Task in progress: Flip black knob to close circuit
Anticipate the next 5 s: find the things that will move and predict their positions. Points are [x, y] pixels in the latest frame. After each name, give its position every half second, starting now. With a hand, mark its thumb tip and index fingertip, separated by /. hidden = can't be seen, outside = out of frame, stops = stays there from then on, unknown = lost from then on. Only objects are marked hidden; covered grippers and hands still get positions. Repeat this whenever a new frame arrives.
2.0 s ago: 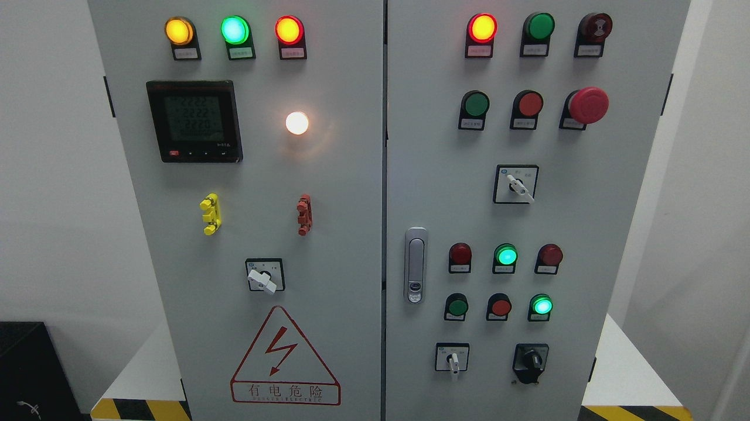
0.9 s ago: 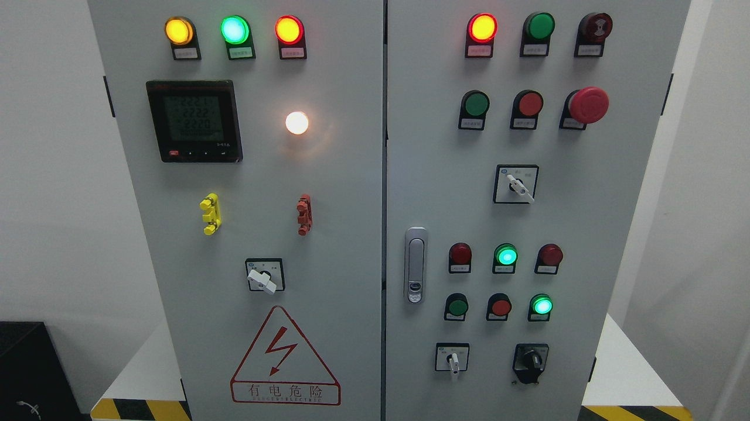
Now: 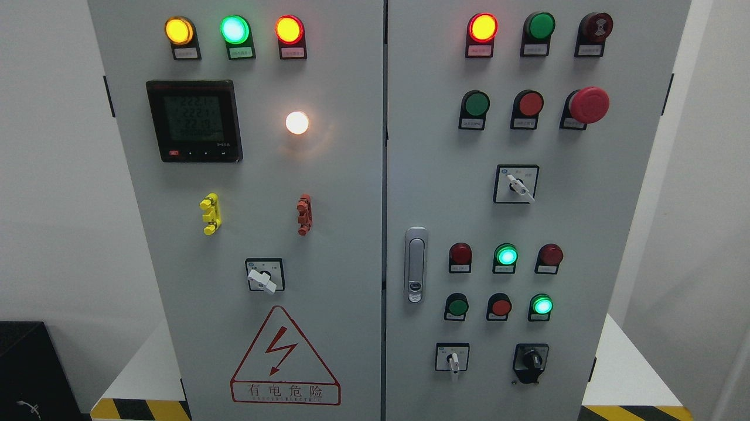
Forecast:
robot hand: outside outside outside outside outside outside outside [503, 411]/[548, 416] [510, 394]/[553, 410] [516, 381]/[557, 404] [519, 378]/[561, 401]

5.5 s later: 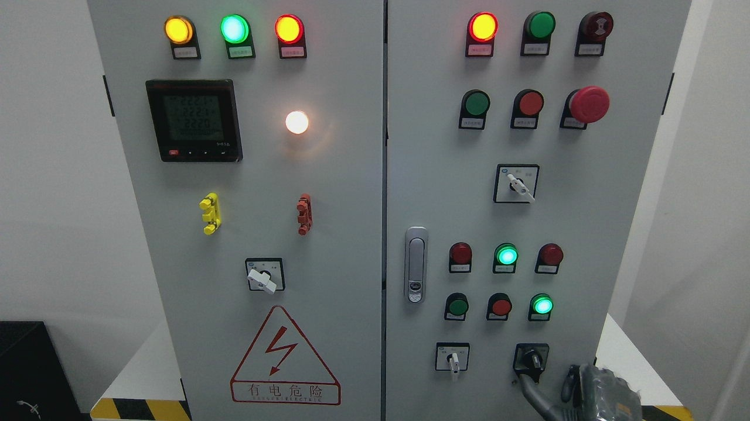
robot hand: [521, 375]/[565, 398] [526, 377]/[568, 397] [530, 378]/[571, 397] [534, 379]/[574, 396] [536, 379]/[577, 396] [538, 379]/[578, 396] [538, 378]/[578, 396] [537, 378]/[577, 397] [534, 379]/[573, 398] [526, 379]/[566, 400] [518, 379]/[558, 402]

